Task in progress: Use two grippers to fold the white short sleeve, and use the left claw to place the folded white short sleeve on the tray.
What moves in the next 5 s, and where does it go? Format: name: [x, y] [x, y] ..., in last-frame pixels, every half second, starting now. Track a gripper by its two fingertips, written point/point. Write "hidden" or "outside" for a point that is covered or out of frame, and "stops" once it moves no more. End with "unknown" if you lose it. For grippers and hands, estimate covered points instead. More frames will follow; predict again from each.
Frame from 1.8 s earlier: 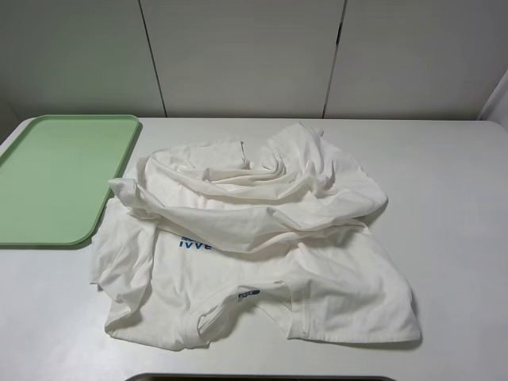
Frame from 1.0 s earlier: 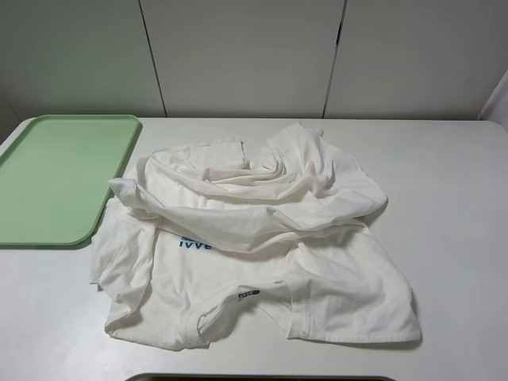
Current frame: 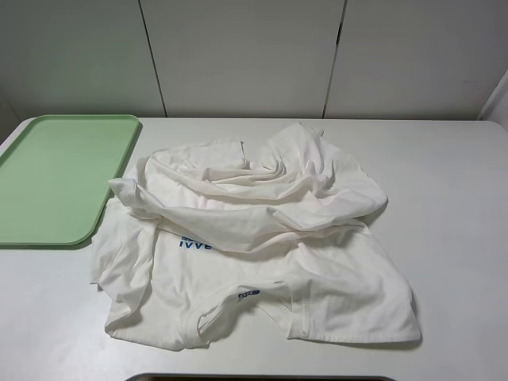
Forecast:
white short-sleeve shirt: [254, 237] [254, 237] [254, 237] [254, 237] [254, 237] [254, 237] [254, 237] [254, 237] [254, 237] [256, 237] [265, 239]
left gripper: outside outside outside outside [62, 251]/[67, 240] [92, 238]/[96, 227] [86, 247]/[91, 236] [79, 258]/[85, 247] [72, 268]/[78, 257] stops
right gripper: outside outside outside outside [415, 225]/[409, 215] [361, 257]/[354, 249] [346, 262]/[337, 253] [332, 265]/[322, 256] [318, 269]/[307, 259] [328, 265]/[317, 250] [341, 264]/[330, 248]

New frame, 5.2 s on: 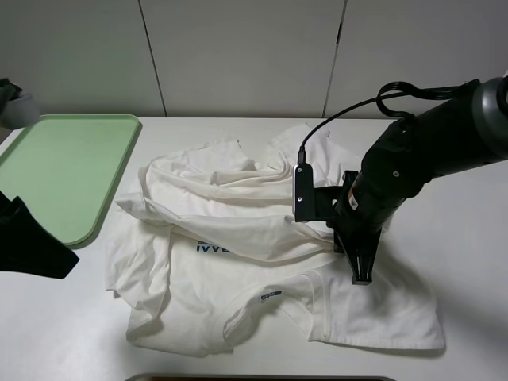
left gripper: [71, 269]/[78, 258] [71, 269]/[78, 258] [71, 269]/[78, 258] [71, 269]/[78, 258] [71, 270]/[77, 259] [70, 271]/[76, 260] [70, 271]/[76, 260] [76, 259]/[82, 248] [96, 229]/[100, 218] [113, 240]/[115, 229] [124, 233]/[128, 223]
right gripper: [348, 264]/[337, 248] [349, 262]/[338, 245] [350, 259]/[339, 241] [348, 253]/[338, 234] [341, 247]/[332, 227] [335, 249]/[326, 228] [334, 249]/[327, 232] [335, 244]/[331, 234] [339, 242]/[334, 233] stops

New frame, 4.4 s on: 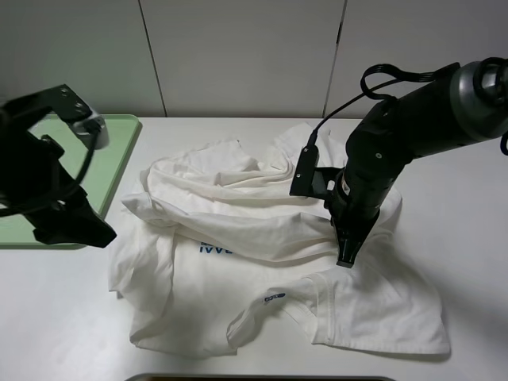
white short-sleeve shirt: [275, 242] [275, 242] [275, 242] [275, 242] [272, 222] [259, 140] [261, 146] [273, 201] [272, 219] [271, 235] [275, 245]
left gripper: [110, 242]/[112, 231] [121, 235]/[124, 224] [132, 228]/[136, 218] [138, 213]/[143, 203] [127, 177]/[133, 167] outside outside [126, 167]/[131, 159] [122, 183]/[128, 176] [127, 217]/[133, 210] [134, 238]/[140, 233]
right gripper: [340, 242]/[335, 233] [340, 242]/[335, 233] [340, 242]/[335, 233] [344, 230]/[339, 220] [359, 185]/[354, 175] outside outside [365, 113]/[360, 104] [370, 136]/[364, 129] [388, 175]/[382, 169] [405, 200]/[399, 195]

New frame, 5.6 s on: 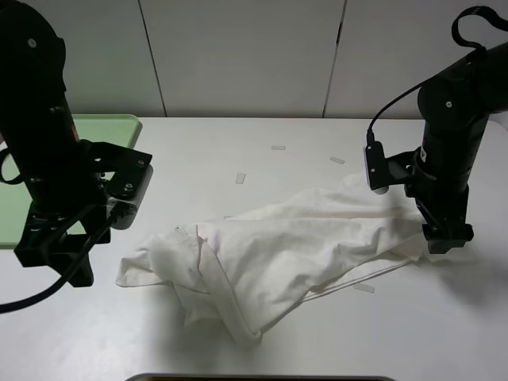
right gripper: [437, 249]/[422, 214] [445, 204]/[433, 177] [454, 159]/[444, 140] [463, 114]/[455, 103] [468, 79]/[463, 64] [456, 77]/[451, 61] [449, 88]/[444, 70] [447, 109]/[441, 90] [452, 135]/[445, 115] [452, 138]/[445, 118] [444, 132]/[437, 112]

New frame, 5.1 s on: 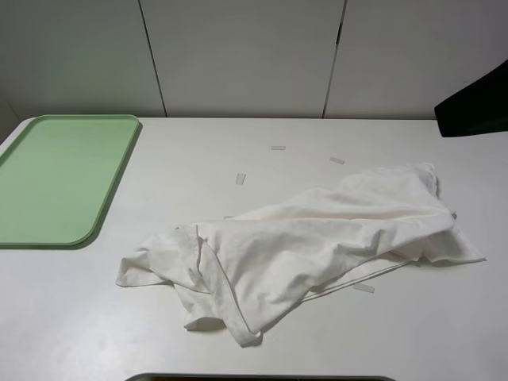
white short-sleeve shirt: [298, 245] [298, 245] [298, 245] [298, 245] [298, 245] [298, 245] [298, 245] [289, 248] [289, 249] [291, 249] [293, 249]
right gripper: [441, 130]/[435, 110] [390, 167]/[383, 152] [406, 171]/[432, 164] [430, 168]/[495, 170] [427, 186]/[484, 187] [414, 195]/[462, 190] [402, 201]/[442, 197] [392, 199]/[431, 198] [403, 210]/[413, 210] [390, 202]/[398, 201] [377, 195]/[383, 191]

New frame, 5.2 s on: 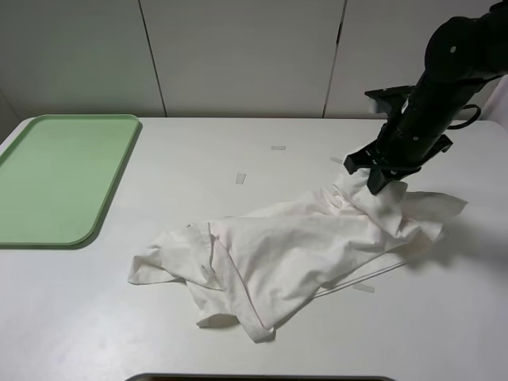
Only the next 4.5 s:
white short-sleeve shirt: [294, 249] [281, 252] [268, 256] [269, 255] stops
right gripper: [372, 192]/[379, 188] [345, 209]/[352, 204] [305, 214]/[348, 210] [313, 199]/[350, 195] [321, 185]/[351, 179] [322, 176]/[348, 168] [293, 190]/[328, 175] [265, 203]/[309, 182] [376, 125]/[396, 104] [494, 42]/[488, 22]

